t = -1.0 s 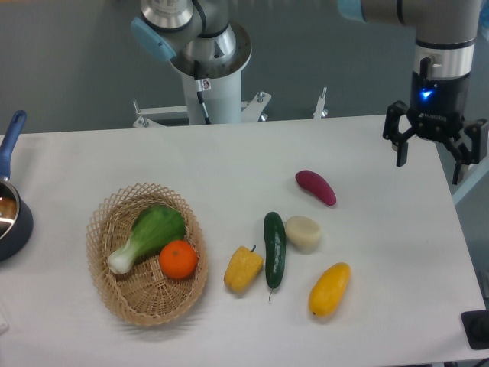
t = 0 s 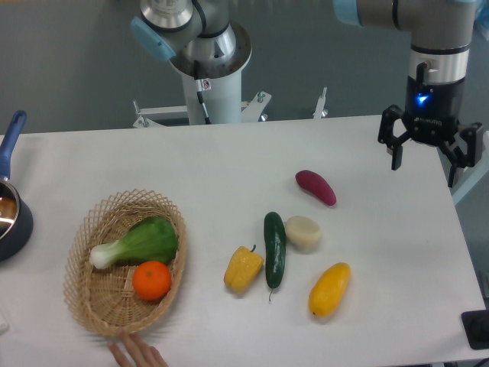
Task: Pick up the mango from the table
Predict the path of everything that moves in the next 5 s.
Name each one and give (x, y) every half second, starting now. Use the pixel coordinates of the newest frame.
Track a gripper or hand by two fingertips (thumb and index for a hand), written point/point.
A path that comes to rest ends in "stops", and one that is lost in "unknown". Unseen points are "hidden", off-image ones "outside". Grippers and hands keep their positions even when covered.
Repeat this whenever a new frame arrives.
human hand: (112, 346)/(123, 334) (245, 360)/(254, 338) outside outside outside outside outside outside outside outside outside
gripper: (449, 184)/(397, 168) (443, 196)/(385, 187) (421, 212)/(366, 201) (382, 234)/(333, 225) (367, 275)/(322, 262) (361, 289)/(317, 274) (351, 289)/(311, 270) (347, 295)/(307, 275) (343, 297)/(304, 278) (335, 297)/(312, 285) (330, 293)/(325, 291)

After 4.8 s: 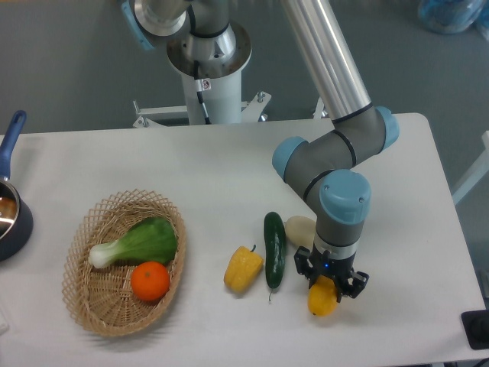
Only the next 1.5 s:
yellow mango: (325, 291) (346, 279) (367, 267) (384, 258)
gripper: (330, 294)/(321, 290) (339, 297)/(333, 295) (363, 275)/(355, 274) (391, 259)/(382, 258)

